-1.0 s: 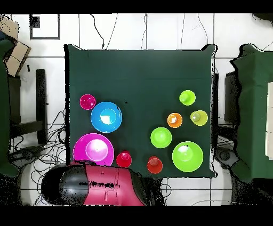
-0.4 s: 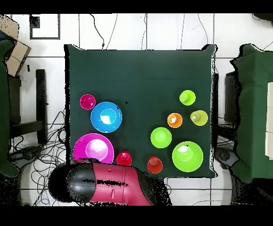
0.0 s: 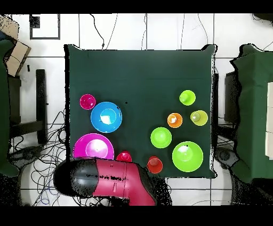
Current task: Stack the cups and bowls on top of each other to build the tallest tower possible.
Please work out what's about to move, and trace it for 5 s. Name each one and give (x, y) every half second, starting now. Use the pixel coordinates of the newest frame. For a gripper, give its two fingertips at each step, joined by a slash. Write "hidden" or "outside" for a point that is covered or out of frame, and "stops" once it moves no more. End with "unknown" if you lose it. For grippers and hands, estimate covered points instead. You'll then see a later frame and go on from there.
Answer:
gripper: (98, 162)/(108, 165) (102, 155)/(111, 158) (105, 153)/(114, 156) (106, 155)/(115, 157) (108, 153)/(116, 156) (111, 155)/(119, 158) (115, 155)/(123, 158) (117, 154)/(125, 157) (122, 153)/(130, 156) (128, 153)/(136, 157) (129, 155)/(137, 158)

